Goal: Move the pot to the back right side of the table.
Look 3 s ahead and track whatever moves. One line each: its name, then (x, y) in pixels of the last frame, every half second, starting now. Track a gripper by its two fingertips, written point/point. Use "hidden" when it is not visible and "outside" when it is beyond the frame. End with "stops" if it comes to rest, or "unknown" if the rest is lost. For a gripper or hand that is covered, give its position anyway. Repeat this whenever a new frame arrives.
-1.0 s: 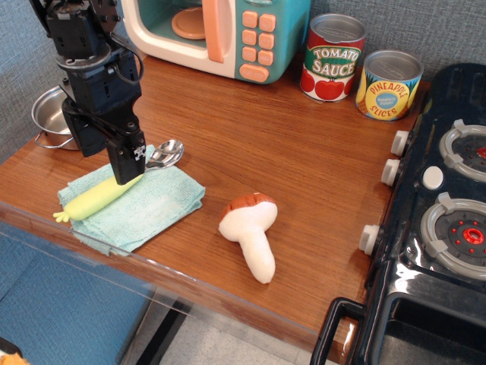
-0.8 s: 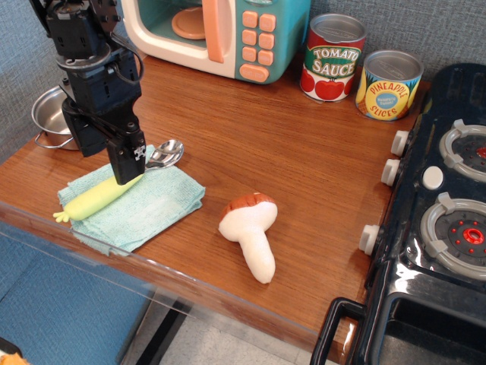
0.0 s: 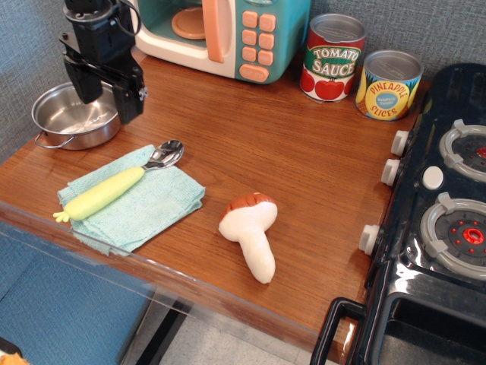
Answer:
small steel pot: (77, 116) (77, 116) (77, 116) (77, 99) (186, 81) (261, 122) (294, 147)
black robot gripper: (89, 100)/(128, 121) (89, 116)/(118, 132) (99, 135)/(115, 147) (102, 113)/(118, 122) (207, 94)/(221, 103) (282, 141)/(295, 150) (315, 172)/(328, 182)

